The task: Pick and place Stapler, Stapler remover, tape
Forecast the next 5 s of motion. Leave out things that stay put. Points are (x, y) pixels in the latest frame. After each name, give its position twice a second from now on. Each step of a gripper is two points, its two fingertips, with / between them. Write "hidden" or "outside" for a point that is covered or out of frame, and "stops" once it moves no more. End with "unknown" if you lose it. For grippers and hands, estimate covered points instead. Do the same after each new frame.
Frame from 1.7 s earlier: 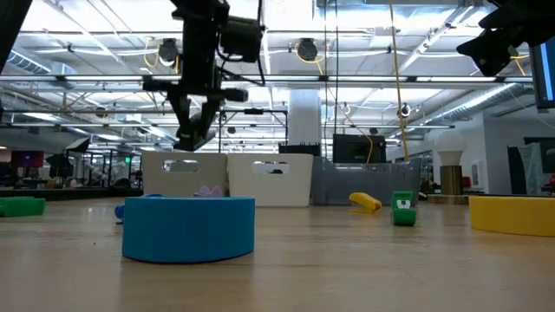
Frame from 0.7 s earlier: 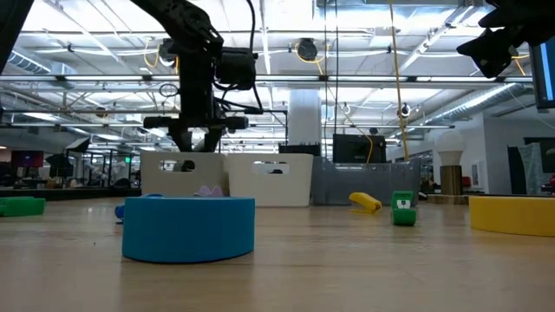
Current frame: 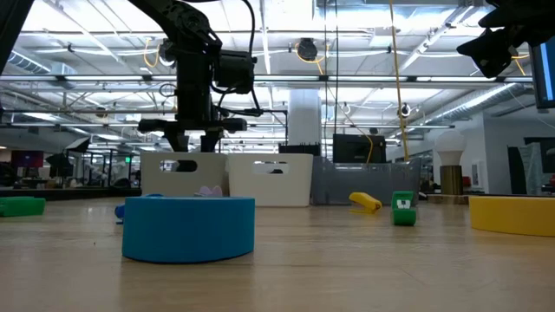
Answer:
robot's left gripper: (186, 173)/(201, 173) (186, 173)/(200, 173) (181, 172)/(205, 173) (199, 160)/(216, 159) (226, 106)/(234, 103) (202, 54)/(202, 53) (176, 107)/(192, 96) (120, 183)/(135, 188) (107, 224)/(122, 233) (120, 227)/(129, 231) (124, 224)/(130, 227)

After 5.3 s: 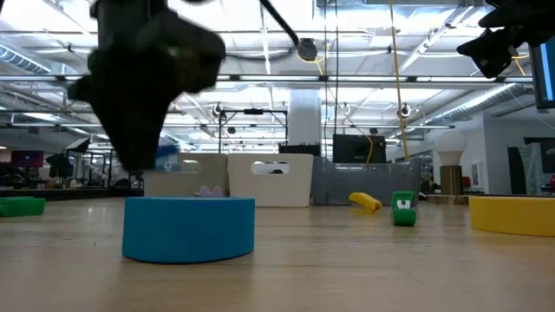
blue stapler: (154, 159) (174, 62) (182, 94) (183, 121) (184, 149) hidden hidden hidden hidden hidden hidden
robot's left gripper: (135, 169)/(142, 168) (166, 73)/(174, 70) (175, 104)/(182, 104) (181, 142)/(184, 144) (176, 156)/(178, 159) (182, 163)/(183, 165) (178, 176)/(179, 178) (179, 179)/(181, 182) (174, 166)/(179, 169) (155, 95)/(166, 90) (78, 75)/(97, 71)

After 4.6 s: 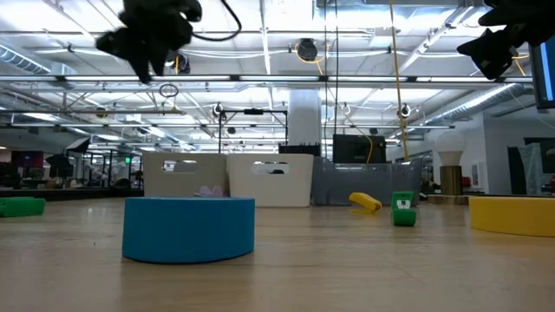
green stapler: (20, 206) (20, 206) (20, 206) (19, 206) (16, 206) (14, 206) (11, 206) (23, 195) (90, 146) (149, 123) (180, 136)
robot's left gripper: (142, 84)/(154, 78) (66, 82)/(86, 80) (17, 145)/(47, 146) (4, 189)/(43, 190) outside/(35, 201) outside/(24, 219) outside/(14, 220) (15, 209)/(31, 209) (74, 168)/(88, 165) (162, 122)/(171, 118) (187, 131)/(194, 128)

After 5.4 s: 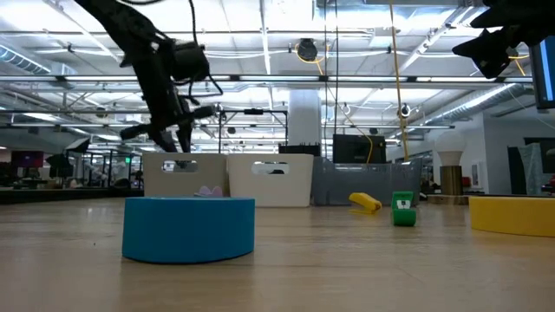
robot's left gripper: (182, 164)/(190, 162) (189, 170)/(196, 169) (186, 169)/(193, 169) (189, 170)/(196, 170) (187, 172)/(193, 172) (191, 179)/(198, 178) (190, 183)/(197, 183) (186, 184)/(197, 184) (187, 186)/(203, 184) (180, 171)/(194, 170) (193, 106)/(204, 100)
robot's right gripper: (471, 28)/(454, 52) (472, 30)/(455, 55) (448, 62)/(445, 77) (459, 67)/(449, 85) (451, 64)/(441, 84) (450, 60)/(440, 80) (450, 60)/(440, 80) (450, 60)/(440, 80) (450, 60)/(440, 80) (456, 56)/(443, 78) (458, 55)/(444, 77)

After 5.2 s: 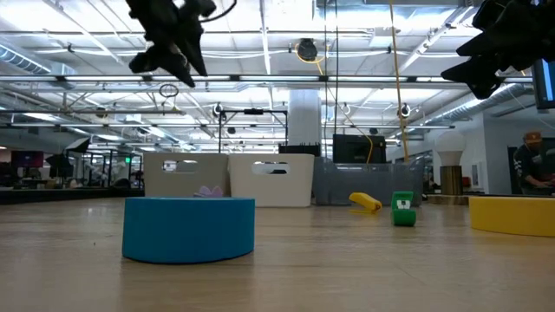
robot's left gripper: (195, 86)/(205, 77) (192, 69)/(201, 57) (185, 71)/(191, 60) (151, 78)/(151, 63) (130, 81)/(125, 67) (117, 85)/(110, 72) (112, 90)/(105, 77) stops
robot's right gripper: (458, 56)/(444, 77) (457, 55)/(444, 78) (443, 45)/(431, 68) (405, 25)/(394, 51) (364, 14)/(358, 39) (337, 45)/(338, 68) (343, 104)/(349, 121) (357, 157)/(367, 167) (362, 190)/(374, 195) (363, 201)/(377, 204) (359, 199)/(373, 201)

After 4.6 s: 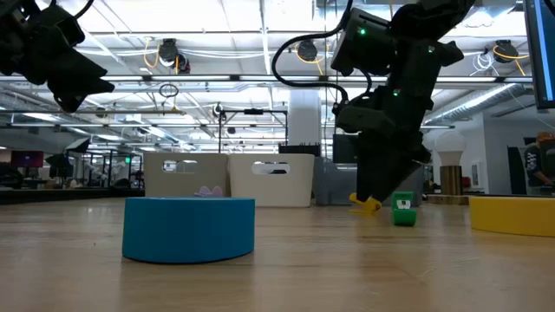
small yellow stapler: (365, 203) (365, 203) (365, 203) (367, 203) (373, 204) (374, 203) (344, 167) (295, 108) (274, 73) (271, 65) (269, 56)
robot's left gripper: (113, 88)/(106, 76) (113, 88)/(106, 76) (113, 88)/(105, 76) (113, 88)/(105, 76) (113, 88)/(105, 76) (113, 88)/(105, 75) (112, 89)/(106, 75) (123, 65)/(118, 48) (146, 59)/(144, 41) (203, 49)/(202, 30) (253, 40)/(254, 20)
robot's right gripper: (362, 201)/(376, 203) (359, 200)/(373, 201) (356, 199)/(373, 201) (360, 202)/(377, 204) (369, 210)/(387, 211) (372, 210)/(381, 211) (359, 193)/(367, 196) (286, 100)/(291, 108) (269, 69)/(272, 77) (268, 63)/(270, 71) (266, 51)/(268, 60)

